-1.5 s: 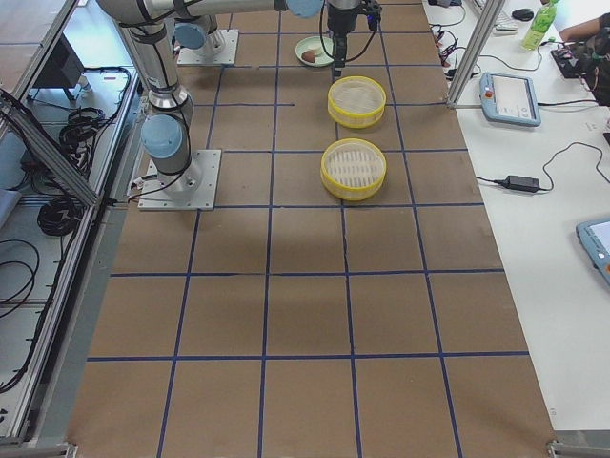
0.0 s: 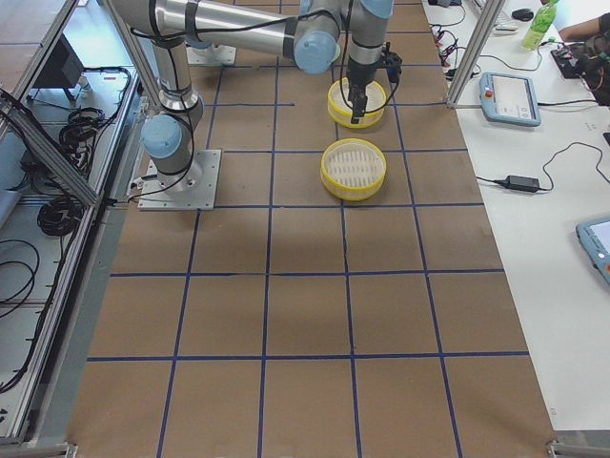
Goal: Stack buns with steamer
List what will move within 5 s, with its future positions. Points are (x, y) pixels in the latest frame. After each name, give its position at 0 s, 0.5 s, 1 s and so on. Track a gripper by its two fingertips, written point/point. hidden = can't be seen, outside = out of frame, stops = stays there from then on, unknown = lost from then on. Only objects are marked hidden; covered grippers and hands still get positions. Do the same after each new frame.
yellow slatted steamer tray: (354, 170) (354, 170) (354, 170) (354, 170) (357, 167) (363, 163) (365, 148) (366, 129) (366, 109) (366, 92) (364, 90)
white bun: hidden hidden (325, 49) (327, 46) (339, 58) (354, 76) hidden hidden hidden hidden hidden
left gripper (near arm): (355, 123)/(356, 114) (360, 154)/(361, 146) (362, 180)/(363, 172) (356, 195)/(357, 188) (360, 195)/(360, 189) (367, 188)/(367, 183) (370, 172)/(370, 167) (367, 152)/(367, 147) (363, 131)/(363, 126) (360, 113)/(360, 108) (357, 109)/(357, 105)
right gripper (far arm): outside outside (325, 45)/(327, 40) (327, 44)/(329, 40) (339, 56)/(342, 53) (354, 73)/(359, 72) (357, 80)/(363, 80) outside outside outside outside

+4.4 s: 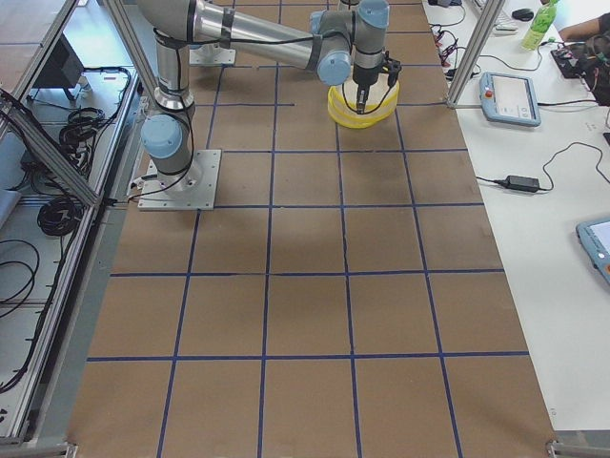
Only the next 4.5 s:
left gripper (near arm): (360, 114)/(360, 109) (358, 110)/(358, 106) (355, 107)/(355, 103) (353, 105)/(353, 101) (352, 105)/(352, 101) (352, 107)/(353, 102) (353, 110)/(354, 103) (349, 102)/(350, 94) (341, 87)/(342, 80) (331, 72)/(332, 65)

